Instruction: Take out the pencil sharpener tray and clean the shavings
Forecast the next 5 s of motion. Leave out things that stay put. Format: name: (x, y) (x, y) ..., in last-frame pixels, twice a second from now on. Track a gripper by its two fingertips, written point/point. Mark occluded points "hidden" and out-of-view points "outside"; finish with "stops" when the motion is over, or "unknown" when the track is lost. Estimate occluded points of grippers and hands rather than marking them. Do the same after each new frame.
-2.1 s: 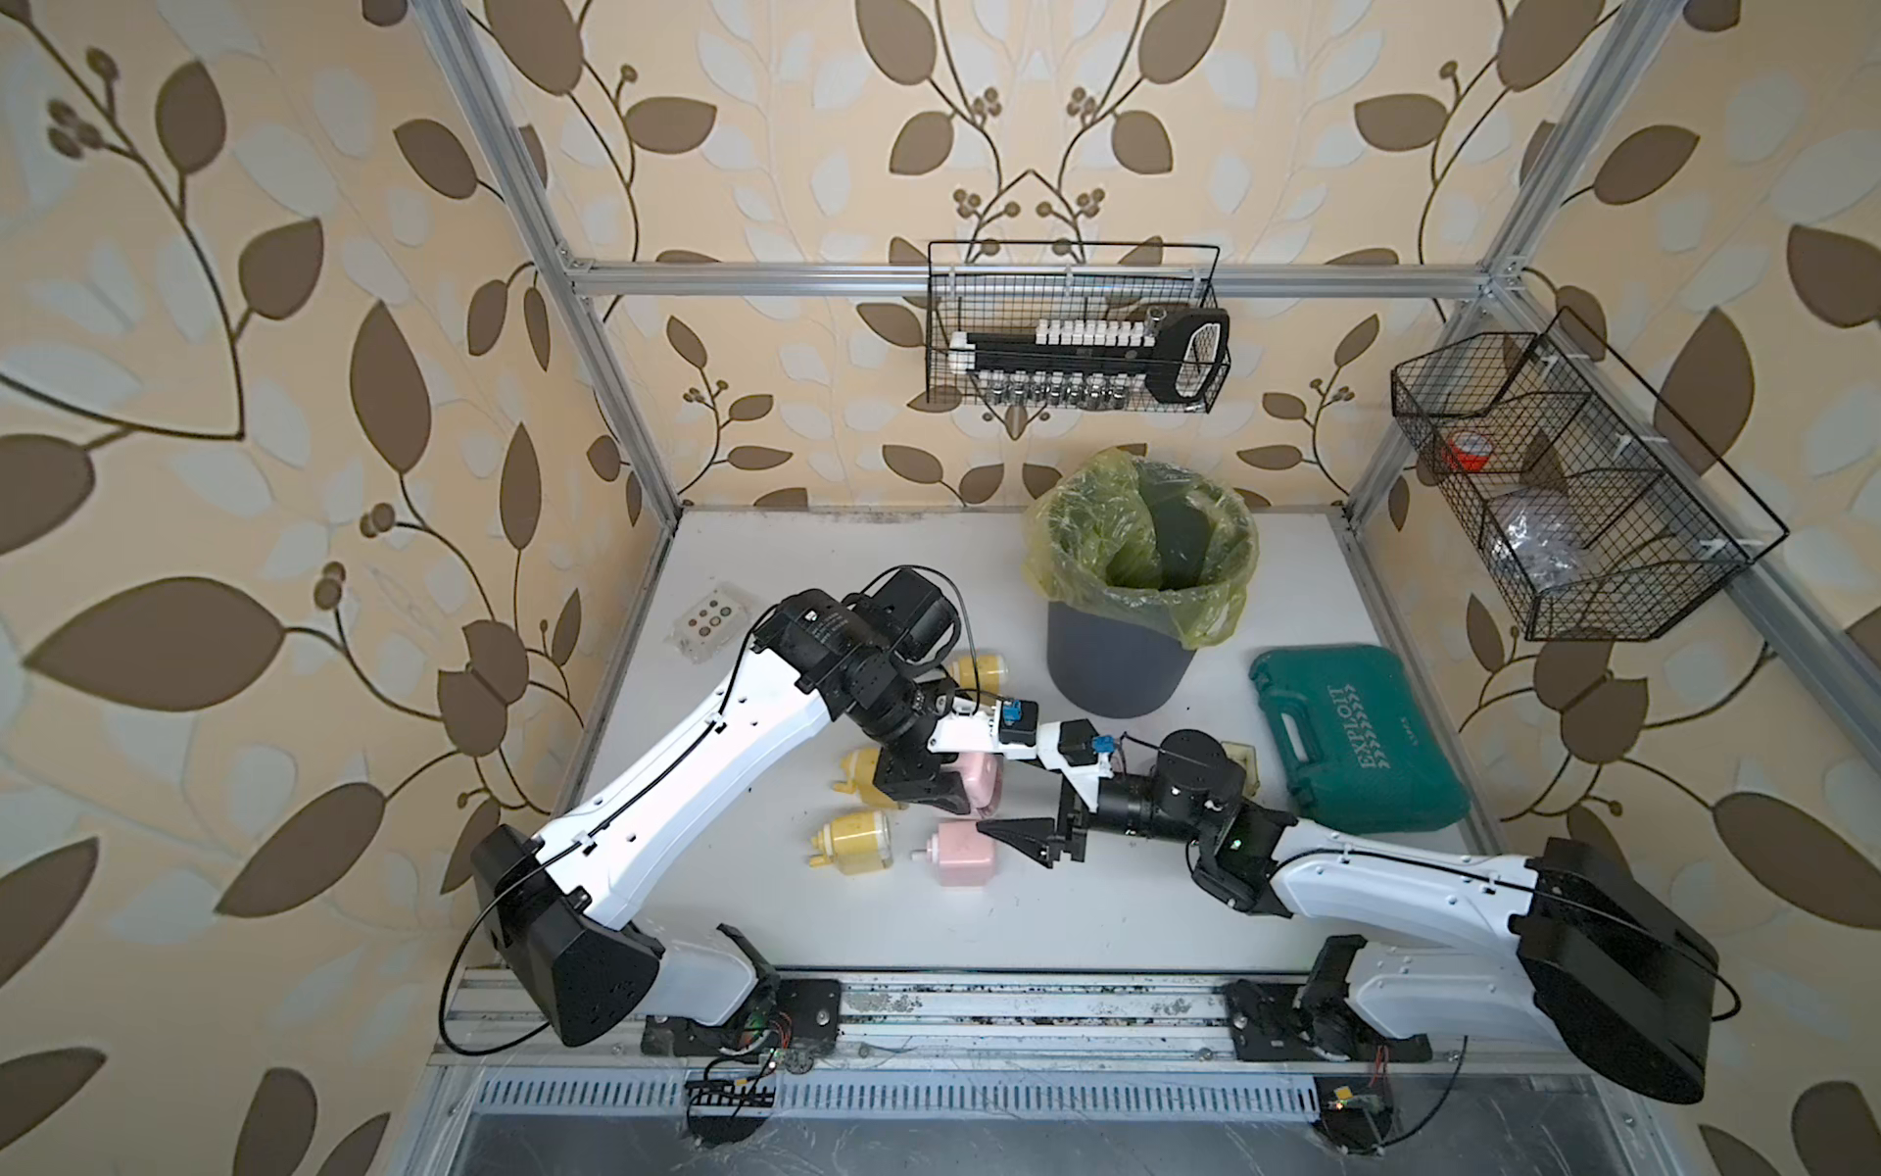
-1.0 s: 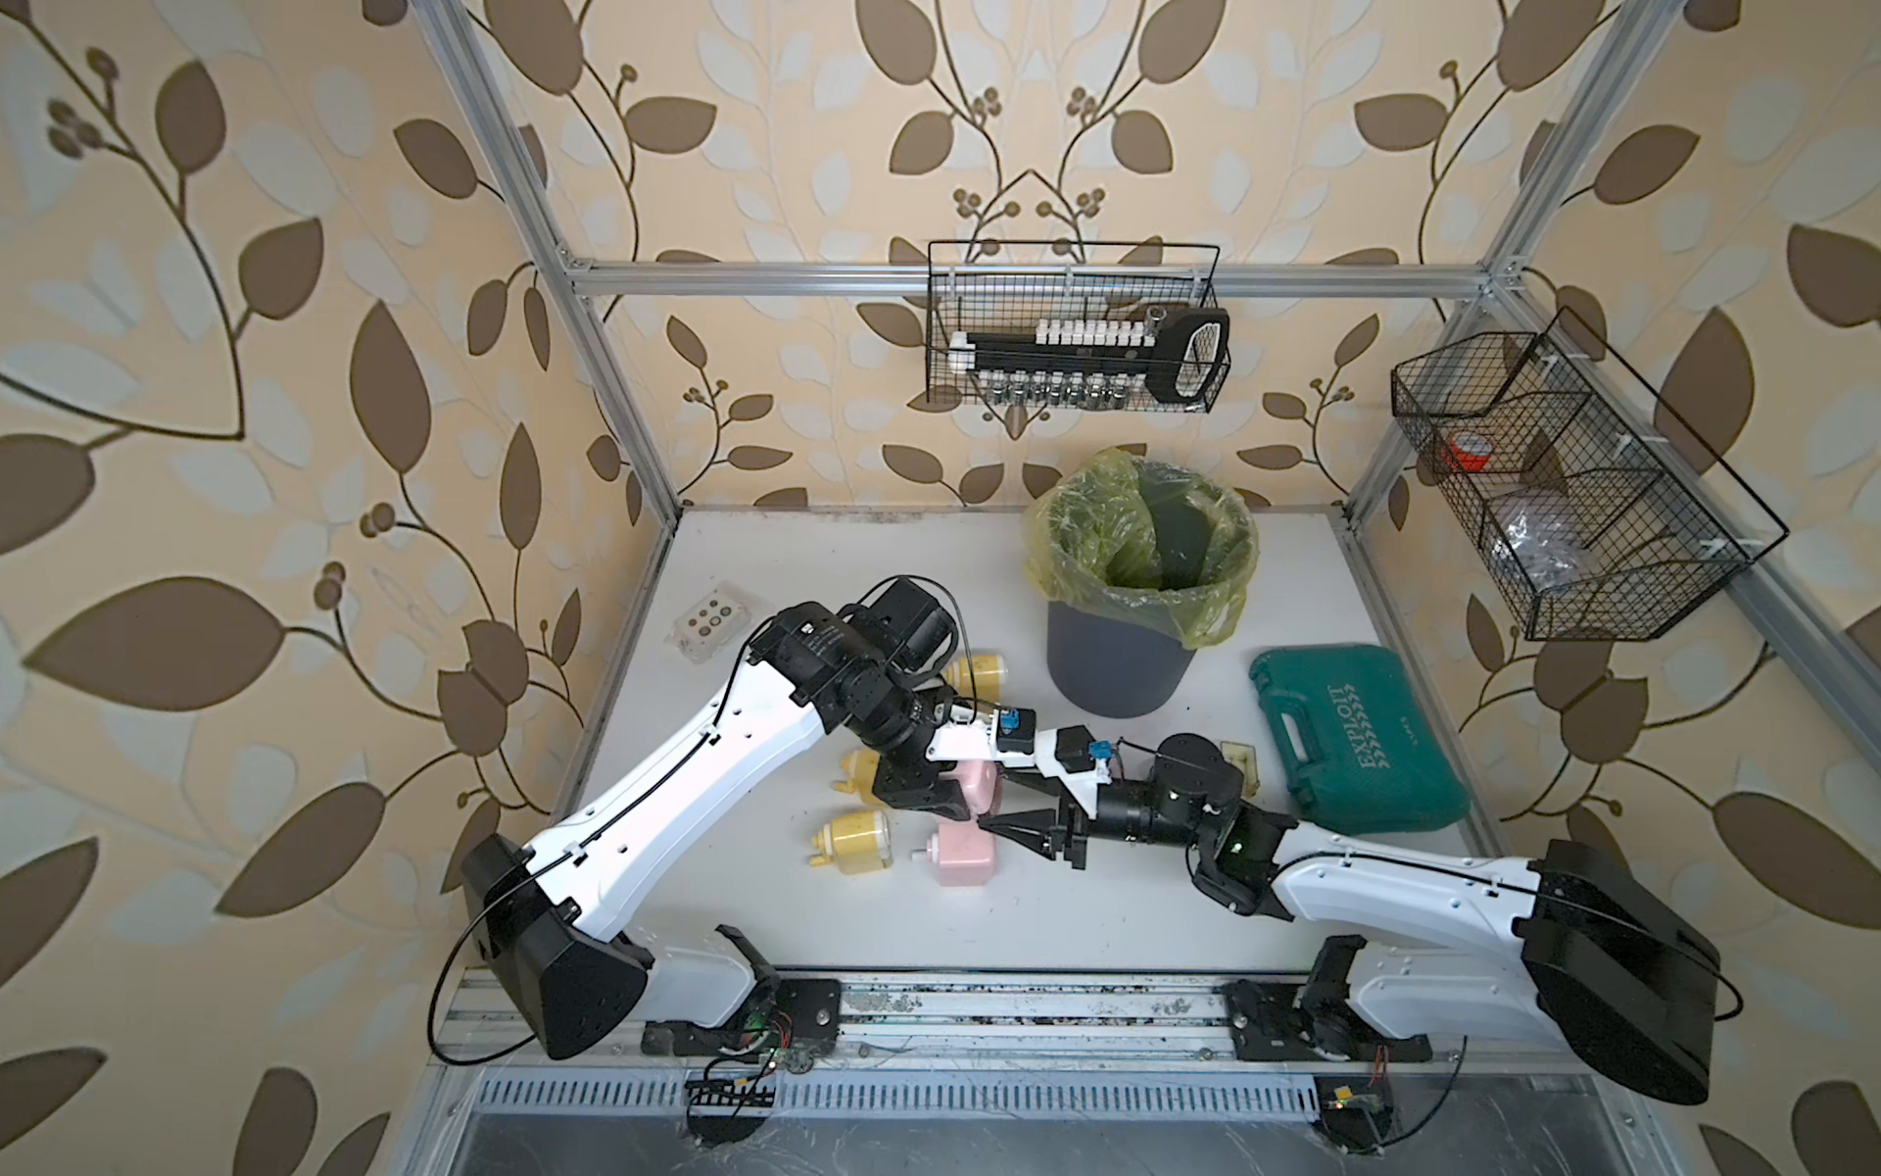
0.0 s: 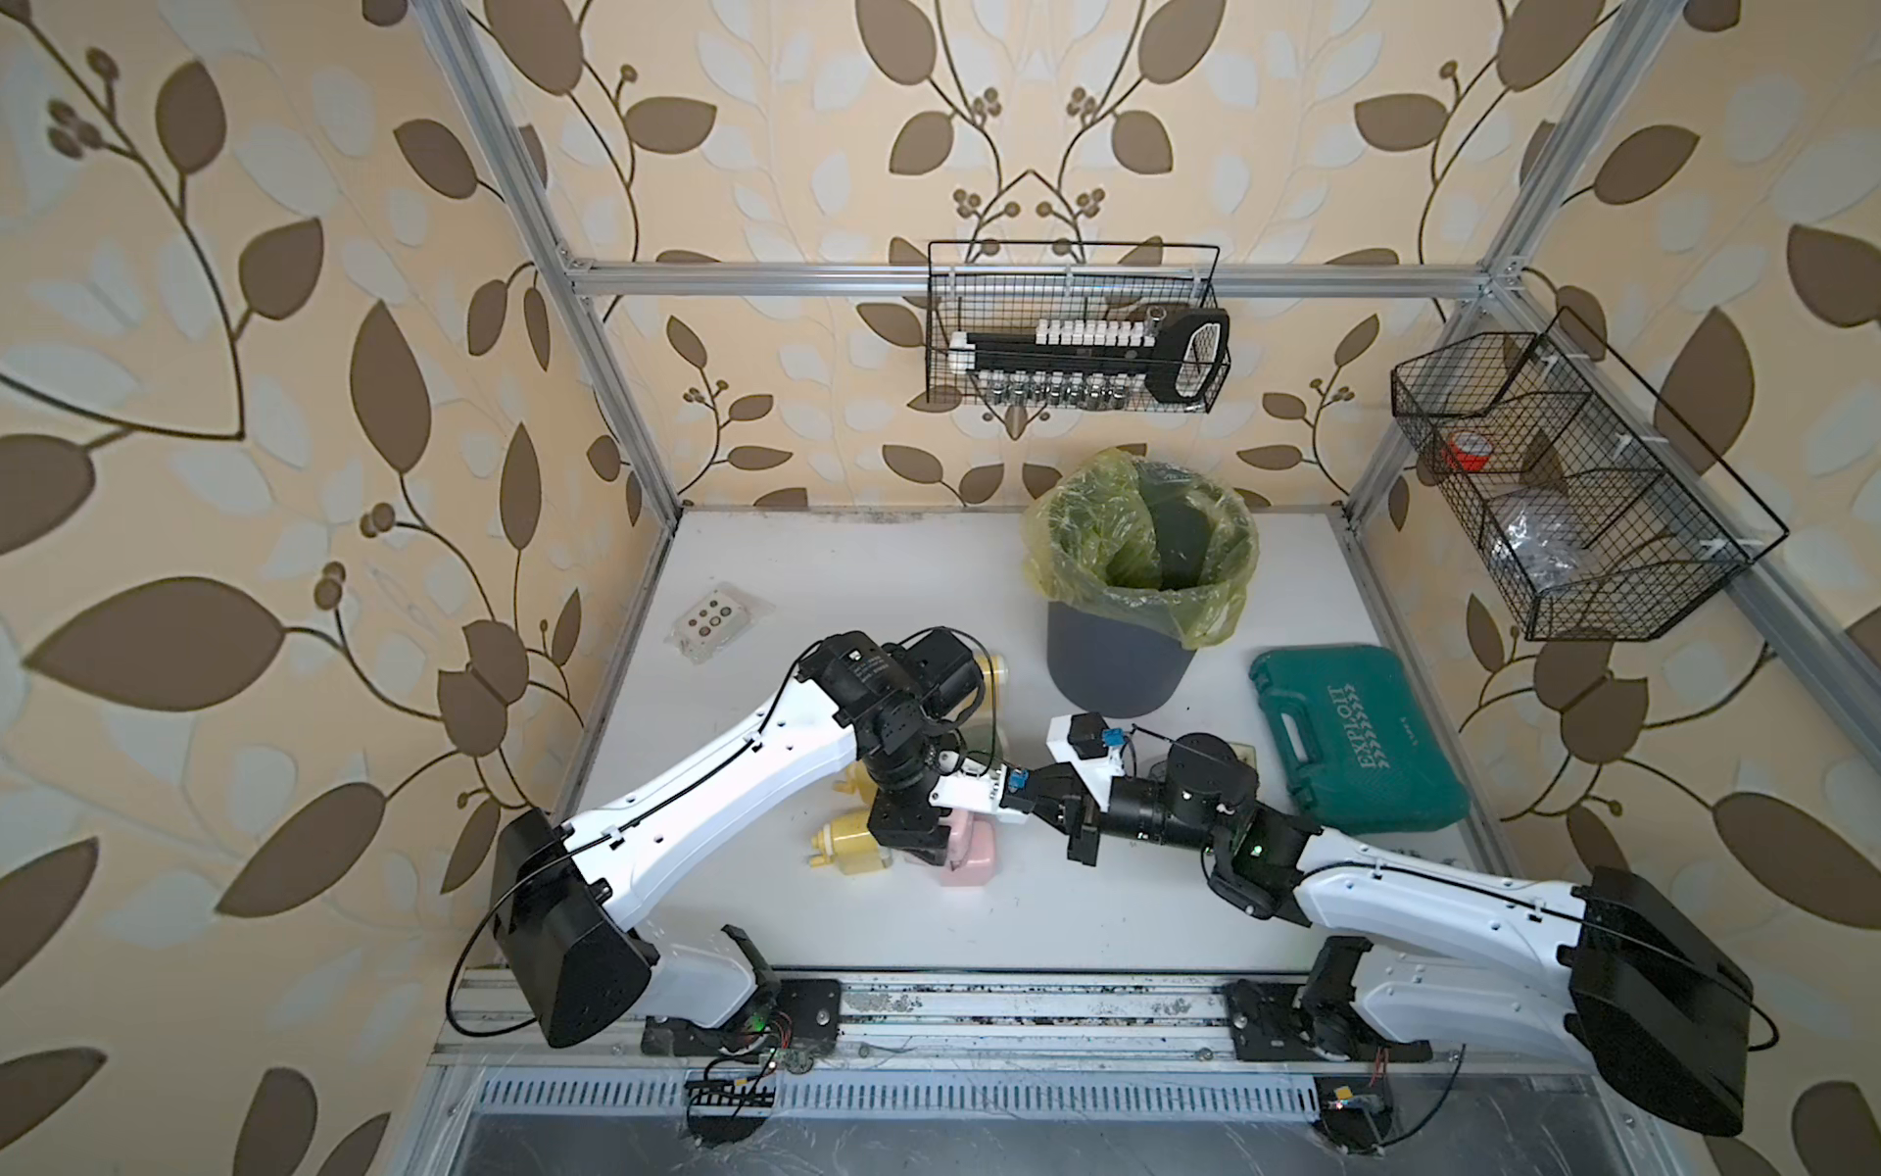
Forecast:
translucent pink shavings tray: (973, 838) (971, 829) (970, 823) (973, 822) (980, 818) (983, 817) (985, 817) (989, 817) (1000, 819) (1015, 820) (1033, 809)
left gripper: (946, 864)/(967, 803) (954, 855)/(967, 793) (958, 850)/(967, 788) (963, 848)/(970, 786) (974, 845)/(977, 783) stops
right gripper: (999, 806)/(1008, 770) (990, 837)/(1002, 779) (982, 854)/(997, 785) (979, 852)/(995, 786) (981, 850)/(998, 788) (983, 848)/(1002, 791) (985, 847)/(1005, 794) (991, 849)/(1012, 796) (1005, 850)/(1024, 797) (1017, 850)/(1036, 795) (1035, 840)/(1053, 783)

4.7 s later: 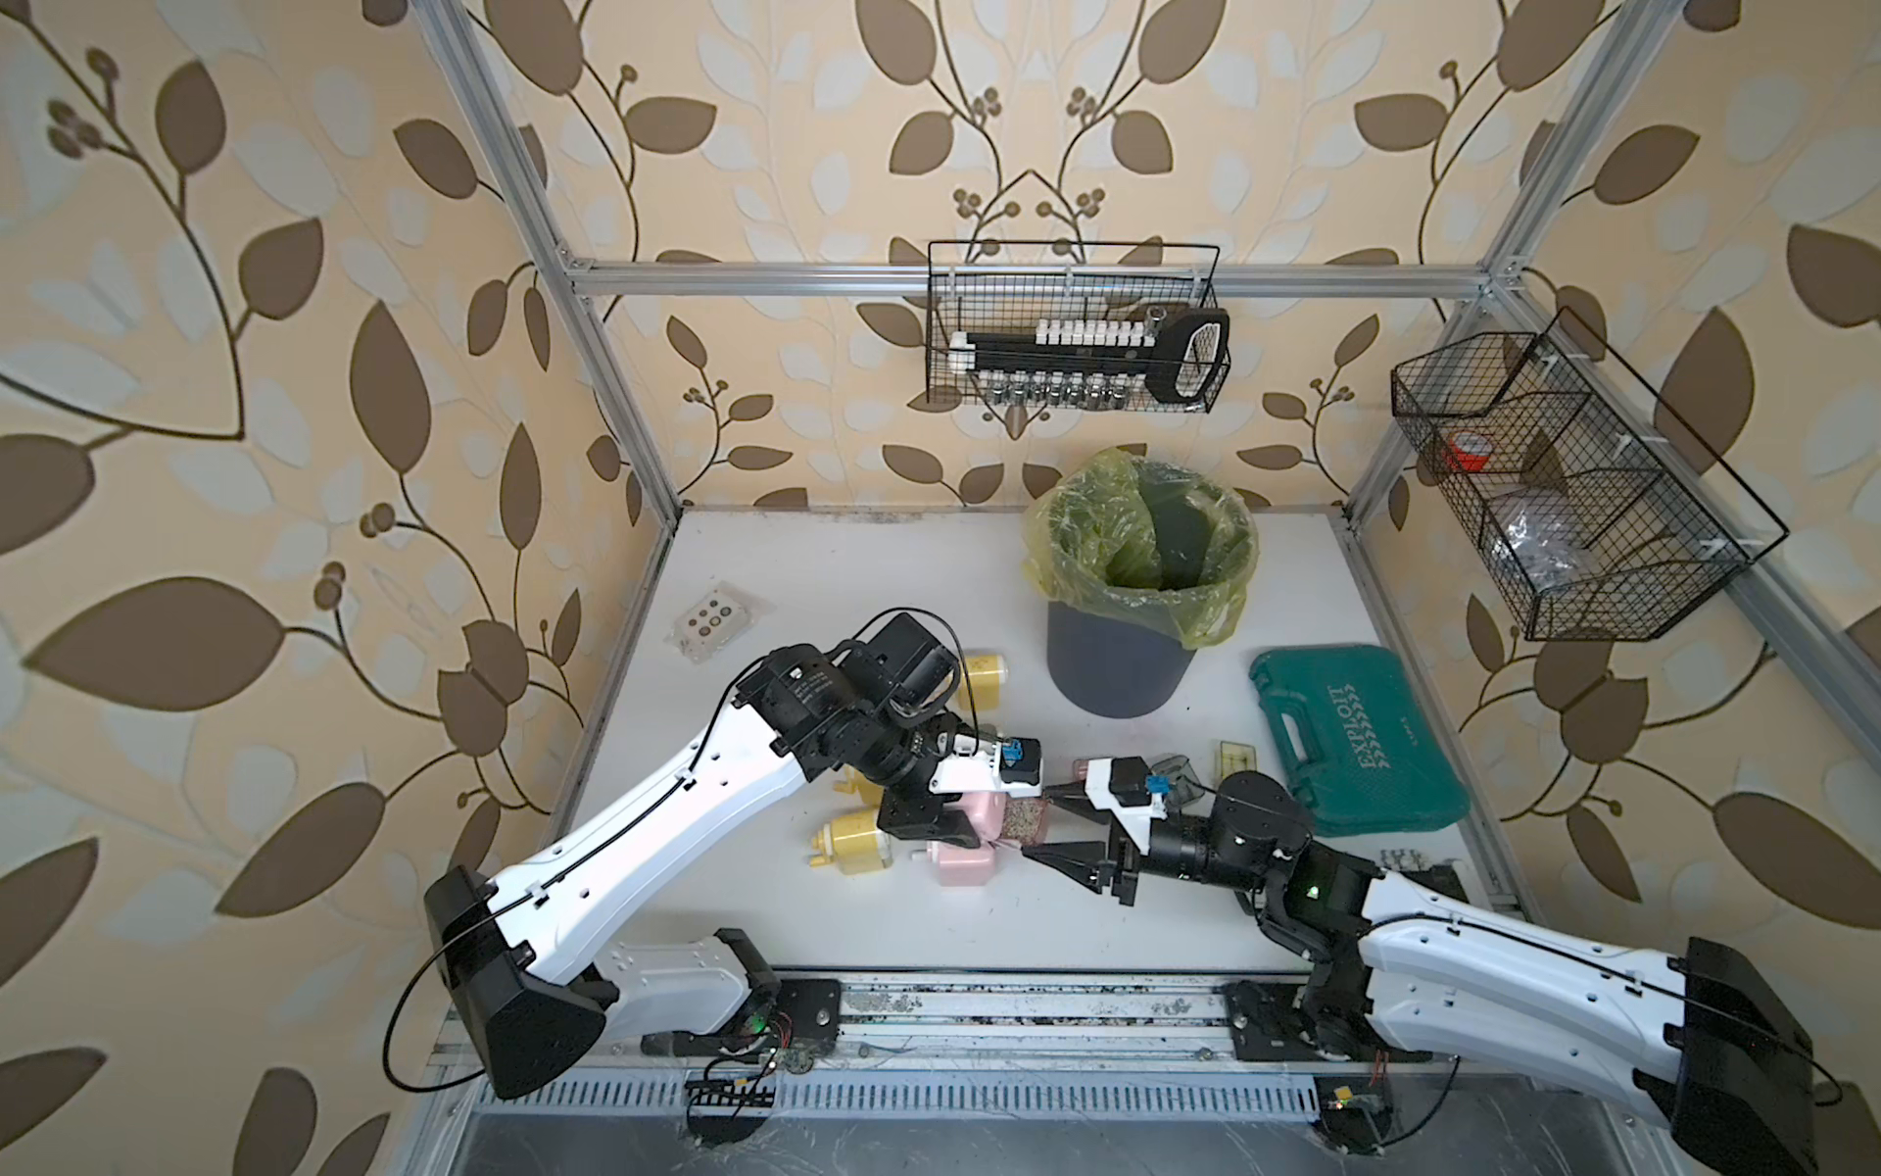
translucent pink shavings tray: (1020, 820) (1039, 804) (1058, 782) (1127, 608) (1164, 533) (1182, 496) (1165, 516) (1167, 510) (1173, 515) (1173, 531) (1173, 551)
right gripper: (1020, 850)/(1040, 794) (1042, 836)/(1060, 777) (1055, 814)/(1079, 761) (1113, 630)/(1164, 602) (1168, 559)/(1189, 517) (1189, 522)/(1192, 471) (1151, 533)/(1161, 486) (1158, 536)/(1155, 481) (1158, 540)/(1164, 487) (1168, 549)/(1182, 511) (1186, 558)/(1209, 547)

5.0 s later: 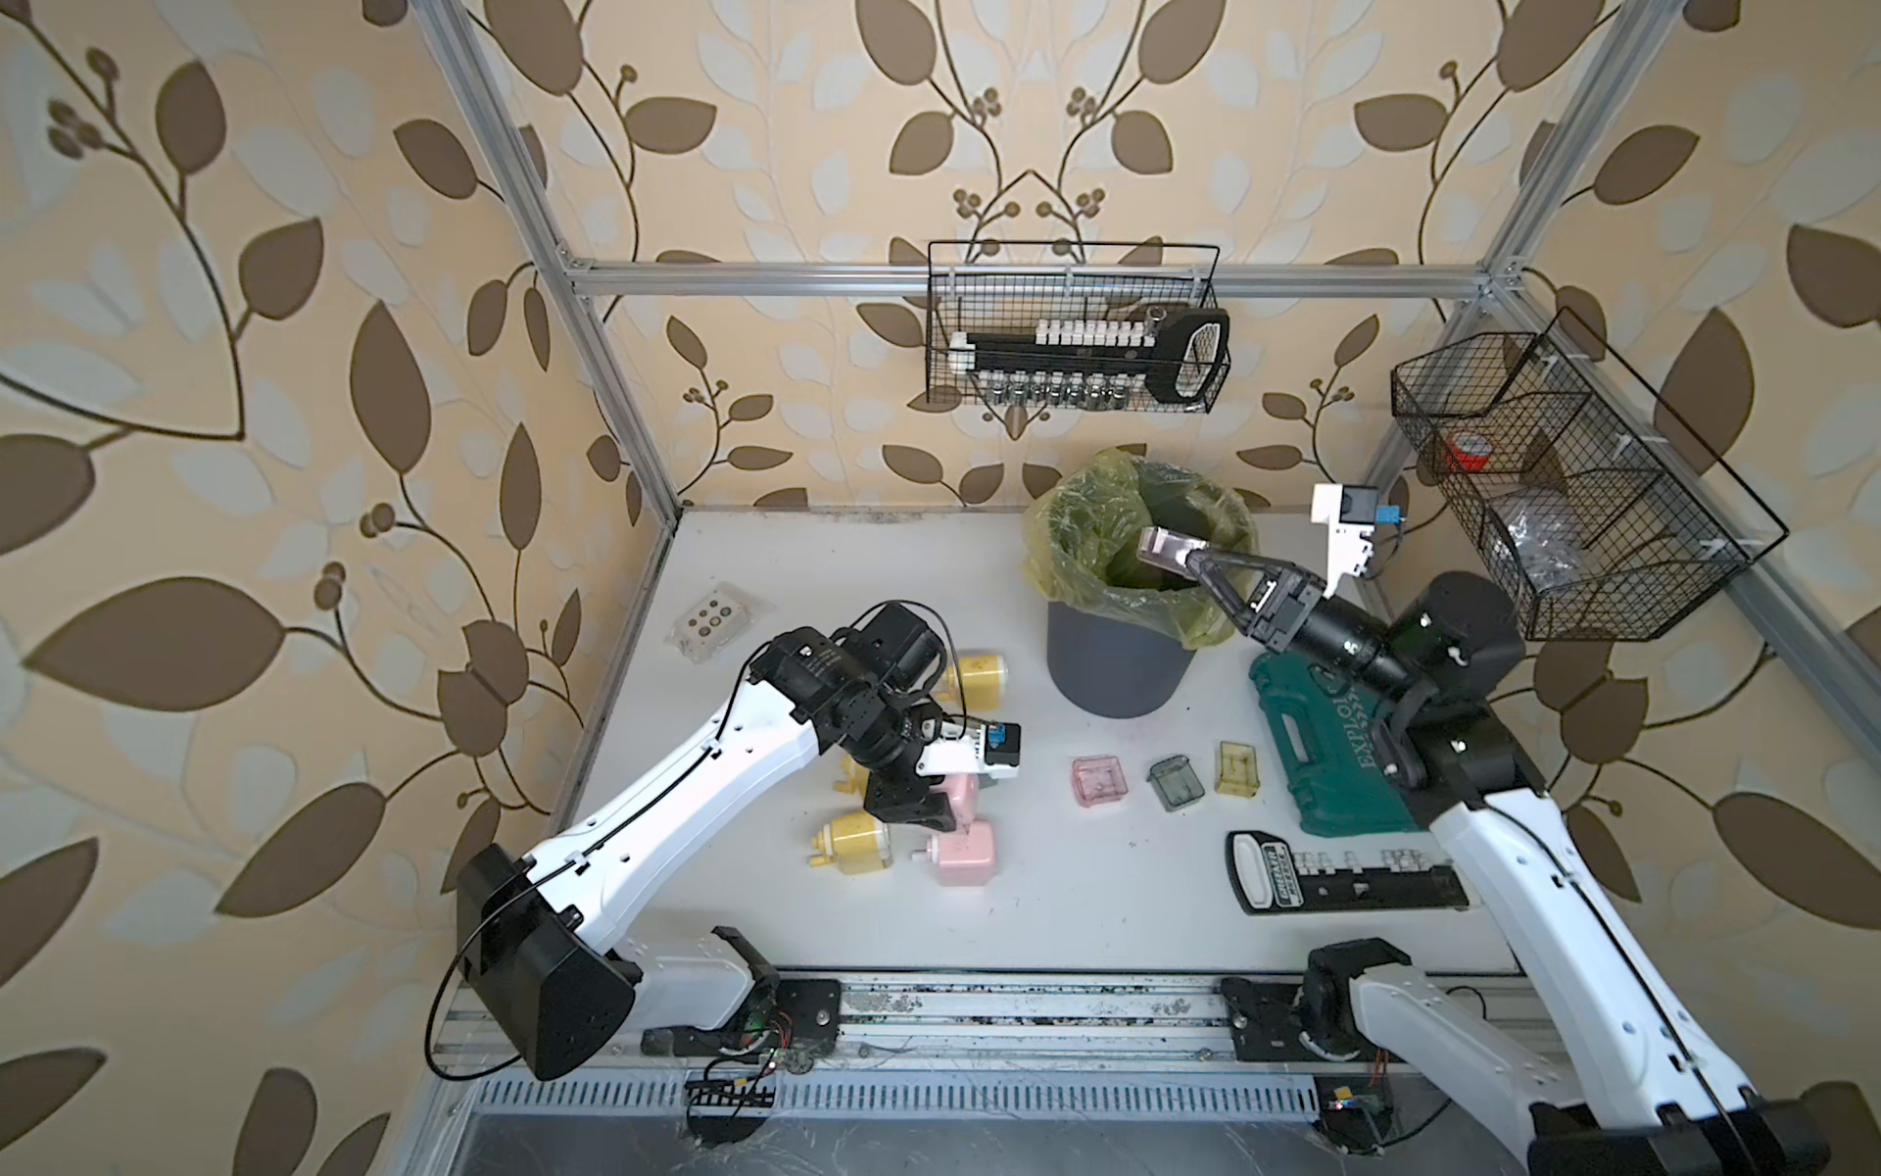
pink pencil sharpener: (952, 797) (923, 670) (893, 679) stops
translucent pink shavings tray: (1173, 553) (1152, 697) (1126, 761) (1117, 803) (1110, 837) (1104, 847) stops
left gripper: (955, 829)/(961, 767) (932, 700)/(926, 641) (905, 700)/(896, 653) (899, 694)/(893, 650) (890, 714)/(885, 667) (892, 714)/(885, 665) (896, 707)/(882, 650) (889, 706)/(873, 650) (871, 809)/(874, 743) (879, 797)/(879, 738) (879, 791)/(882, 747)
right gripper: (1187, 559)/(1211, 550) (1149, 717)/(1184, 691) (1111, 782)/(1155, 761) (1099, 823)/(1146, 800) (1095, 860)/(1133, 836) (1088, 866)/(1126, 841) (1079, 866)/(1129, 837) (1084, 846)/(1147, 821) (1106, 842)/(1170, 813) stops

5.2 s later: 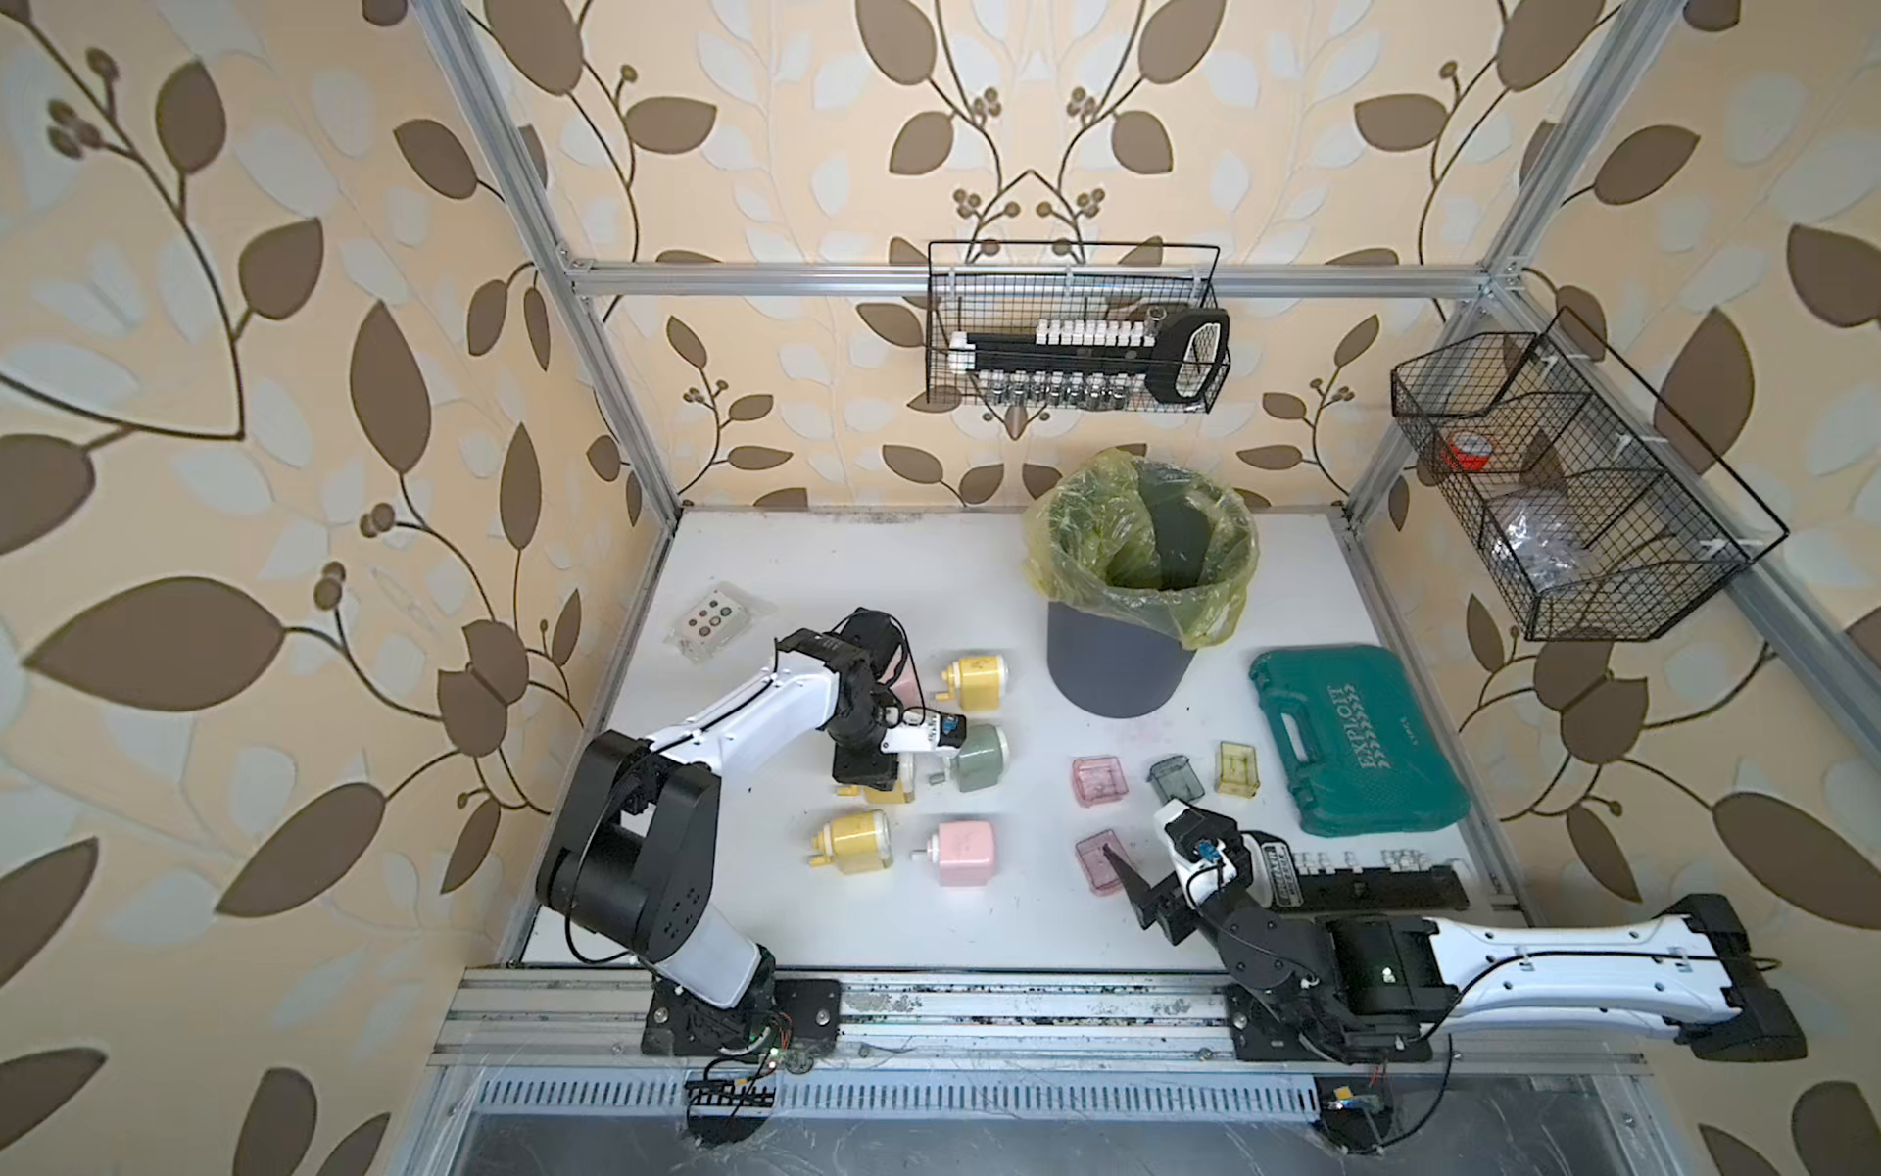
yellow pencil sharpener: (876, 776) (876, 776) (899, 744) (912, 786) (925, 813) (933, 813) stops
left gripper: (879, 791)/(882, 747) (879, 791)/(882, 747) (899, 761)/(905, 714) (910, 804)/(922, 753) (922, 830)/(936, 777) (930, 832)/(945, 779) stops
right gripper: (1102, 847)/(1167, 814) (1102, 847)/(1167, 814) (1079, 820)/(1146, 764) (1003, 859)/(1051, 777) (953, 873)/(987, 786) (948, 854)/(978, 791) stops

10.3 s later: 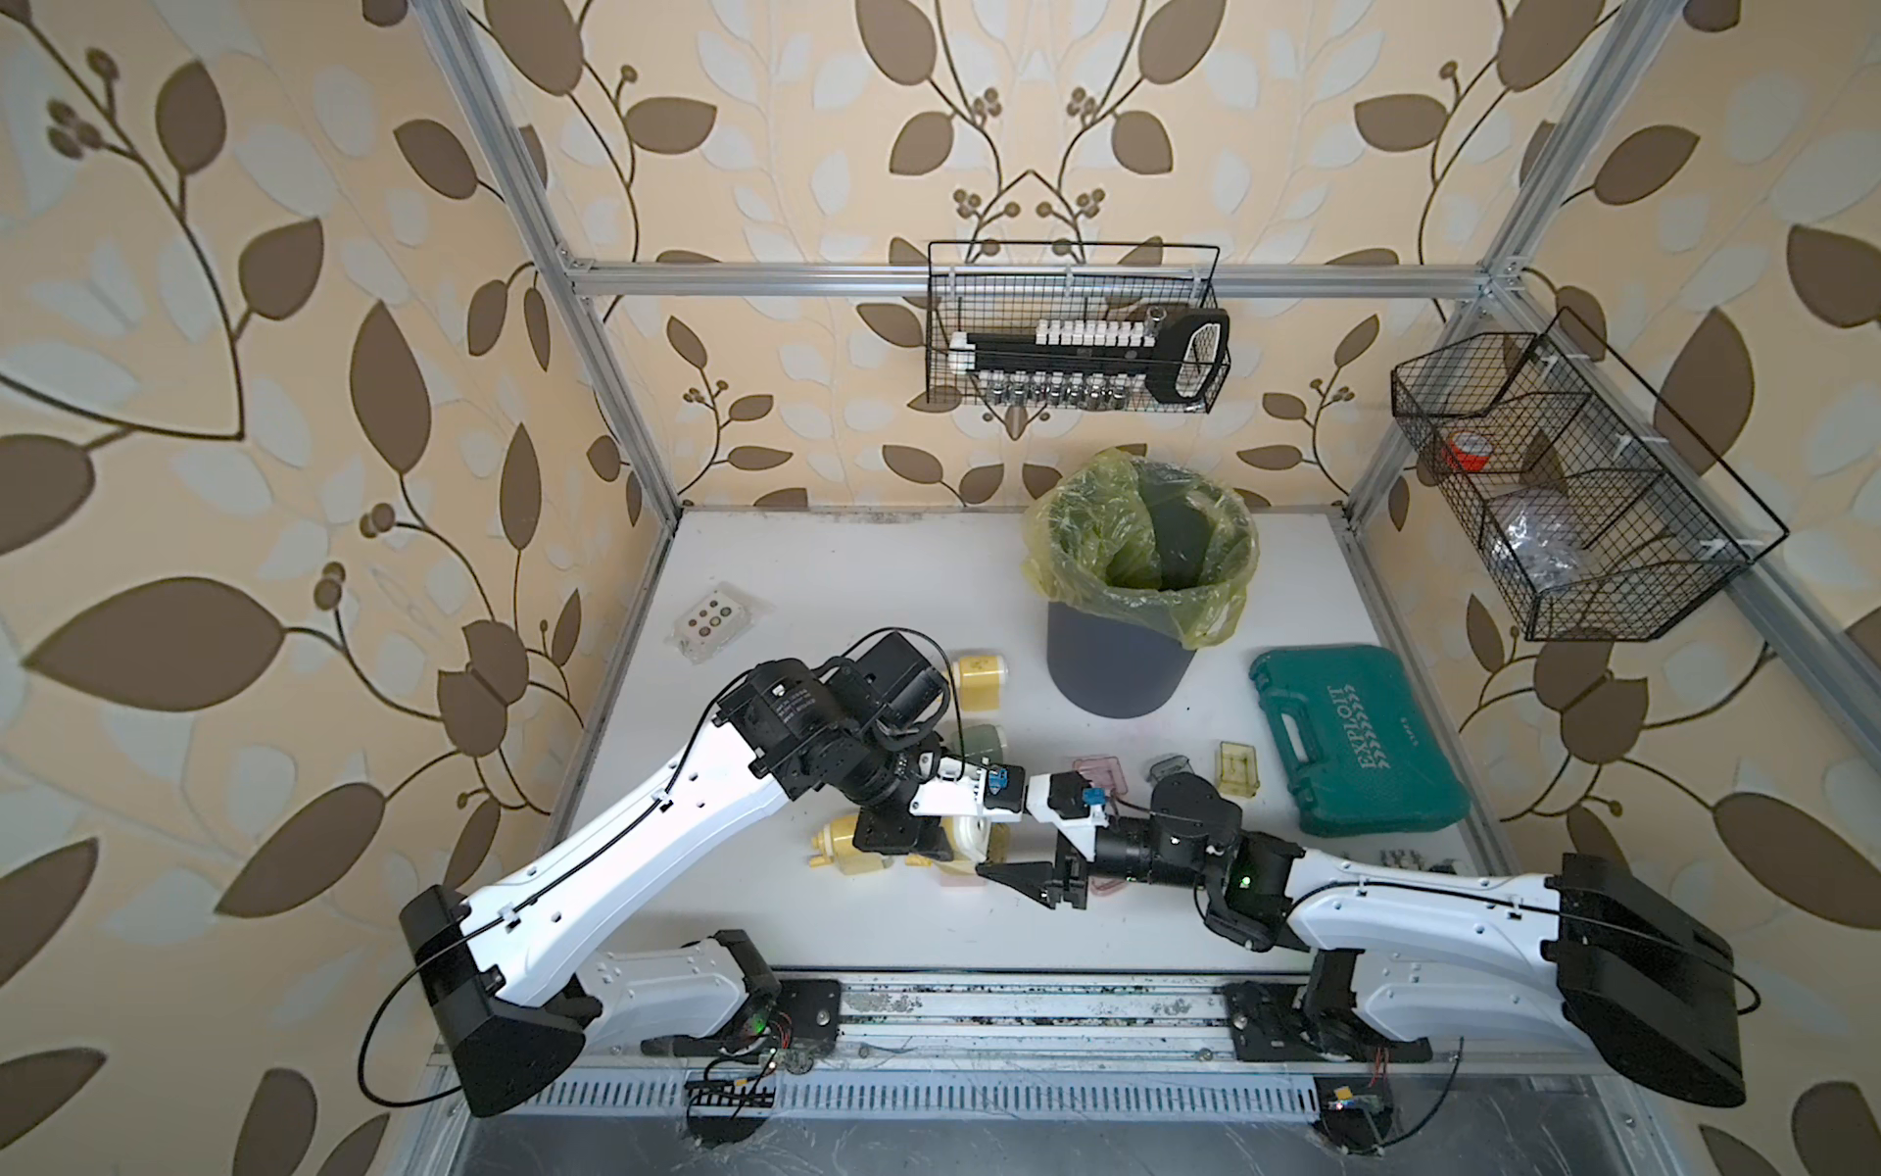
yellow pencil sharpener: (958, 838) (958, 840) (957, 842) (953, 846) (933, 818) (897, 769) (870, 767) stops
left gripper: (952, 861)/(967, 803) (952, 864)/(967, 805) (950, 868)/(966, 807) (943, 873)/(962, 811) (920, 843)/(939, 786) (888, 789)/(901, 741) (873, 776)/(876, 735) (877, 776)/(878, 737) (888, 792)/(883, 740) (890, 767)/(875, 706) (879, 700)/(796, 612)
right gripper: (976, 870)/(996, 808) (978, 870)/(999, 808) (986, 874)/(1003, 811) (988, 876)/(1006, 810) (1002, 856)/(1026, 790) (1026, 825)/(1056, 761) (1035, 823)/(1067, 761) (1037, 825)/(1069, 764) (1040, 828)/(1070, 767) (1040, 821)/(1073, 762) (1038, 794)/(1076, 738)

